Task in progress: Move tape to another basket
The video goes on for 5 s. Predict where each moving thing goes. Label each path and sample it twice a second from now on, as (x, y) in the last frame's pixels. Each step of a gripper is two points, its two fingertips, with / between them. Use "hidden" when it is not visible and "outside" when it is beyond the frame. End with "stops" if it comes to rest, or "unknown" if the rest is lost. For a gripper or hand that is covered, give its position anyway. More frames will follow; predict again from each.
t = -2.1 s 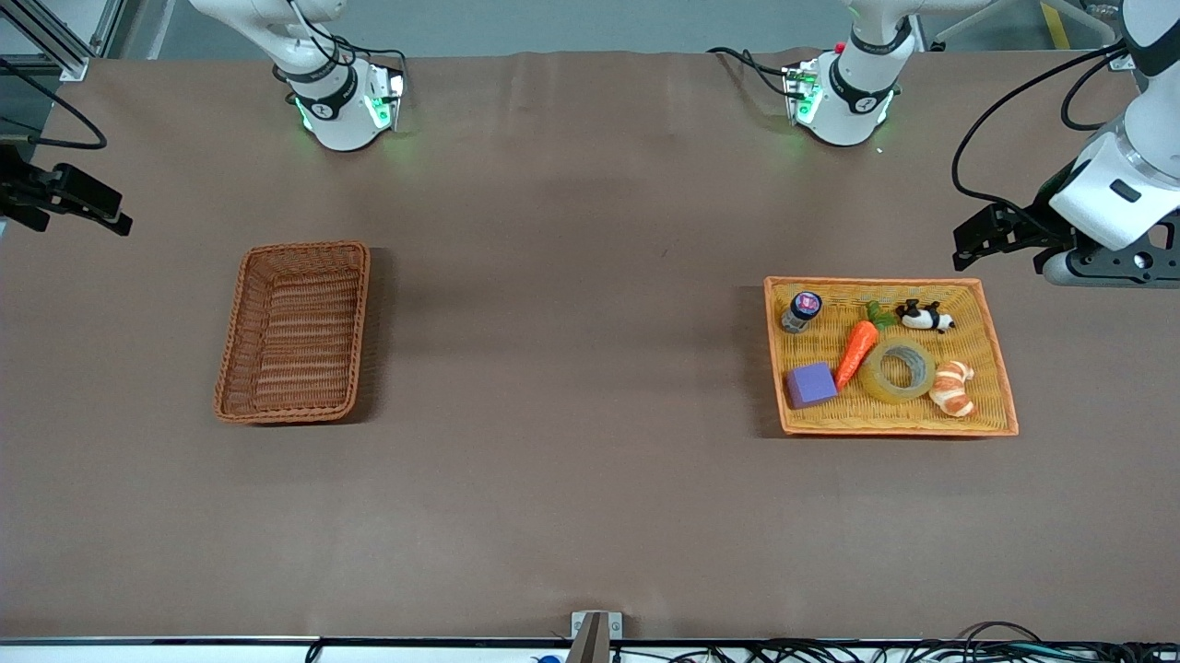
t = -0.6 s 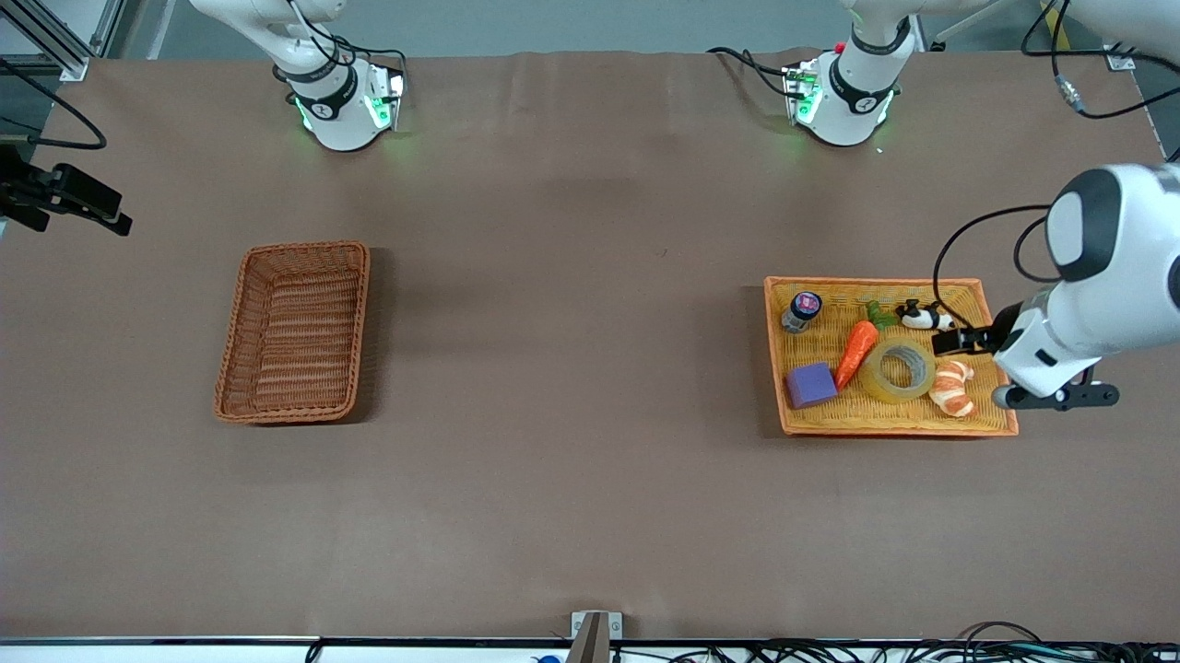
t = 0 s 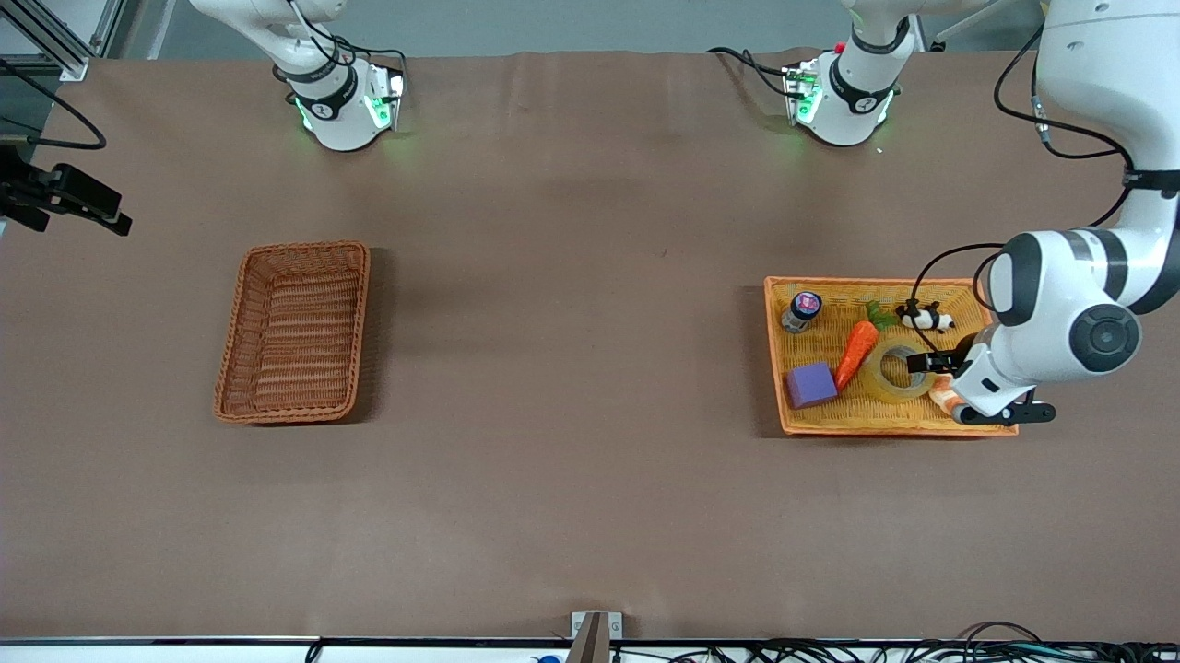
yellow tape roll: (898, 370) (898, 370) (898, 370) (898, 374) (825, 361) (658, 327) (549, 305) (521, 325) (522, 339) stops
robot's left gripper: (914, 366)/(966, 363) (900, 358)/(944, 354) (902, 359)/(932, 355) (927, 370)/(938, 368) (854, 355)/(867, 353) (667, 328)/(679, 326) (567, 302)/(579, 303) (540, 331)/(551, 332) (534, 332)/(559, 334) (546, 317)/(597, 323) (644, 328)/(707, 339)
robot's right gripper: (49, 225)/(125, 228) (49, 225)/(125, 228) (49, 225)/(125, 228) (49, 225)/(125, 228) (48, 225)/(124, 228) (49, 225)/(125, 229) (53, 230)/(129, 234) (58, 243)/(133, 247) (74, 263)/(148, 266) (145, 289)/(217, 285) (339, 316)/(400, 312)

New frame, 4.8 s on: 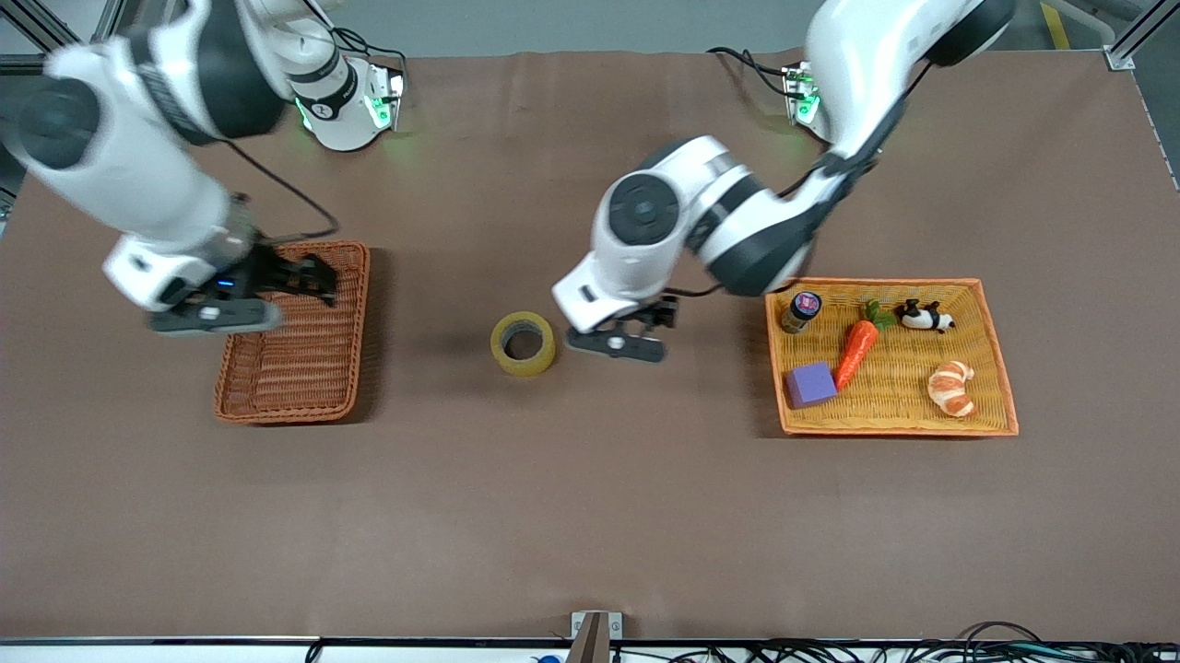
yellow tape roll: (524, 343) (524, 343) (524, 343) (524, 343) (523, 343) (511, 352) (422, 364) (347, 355) (300, 334) (298, 326) (308, 326)
robot's left gripper: (593, 315)/(651, 326) (741, 345)/(811, 352) (902, 317)/(973, 324) (951, 277)/(1025, 277) (967, 279)/(1037, 277) (963, 279)/(1034, 280) (963, 285)/(1033, 285) (972, 279)/(1044, 280) (975, 275)/(1048, 275) stops
robot's right gripper: (271, 308)/(336, 302) (433, 316)/(487, 313) (468, 330)/(518, 329) (470, 347)/(518, 343) (479, 352)/(513, 349) (487, 355)/(498, 354) (395, 369)/(407, 371) (250, 351)/(264, 352) (228, 336)/(240, 335) (268, 330)/(279, 329) (257, 338)/(291, 335)

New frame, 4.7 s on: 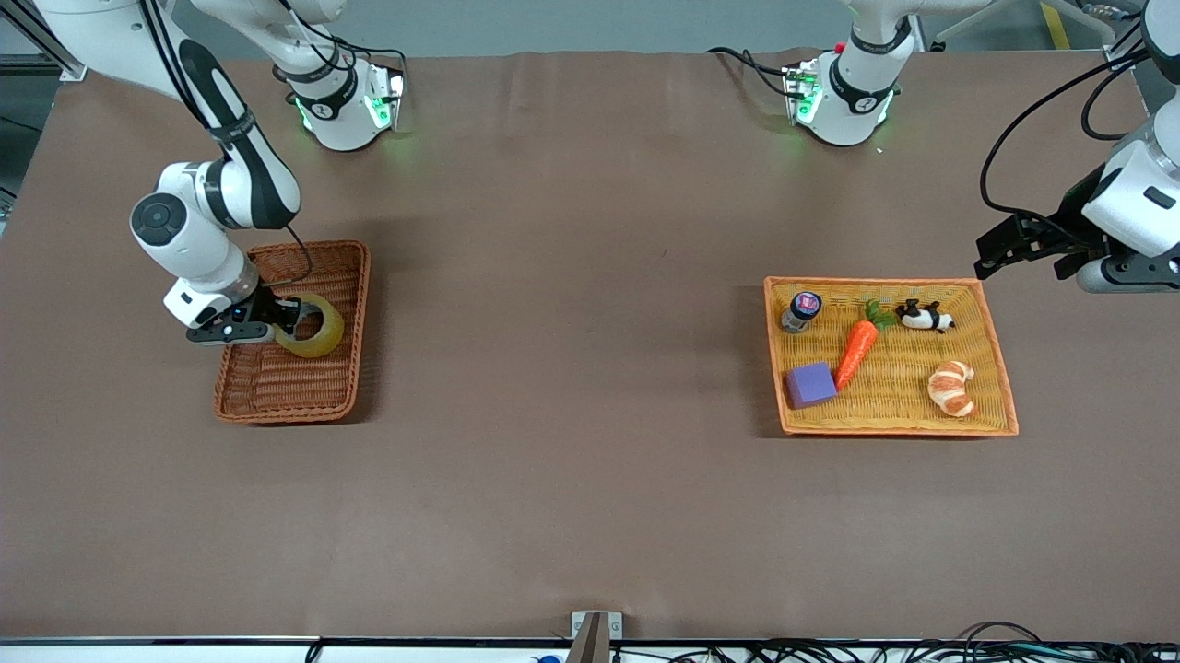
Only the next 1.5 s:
robot's right gripper: (275, 330)/(287, 329) (234, 339)/(283, 336) (142, 309)/(204, 310) (40, 242)/(116, 246)

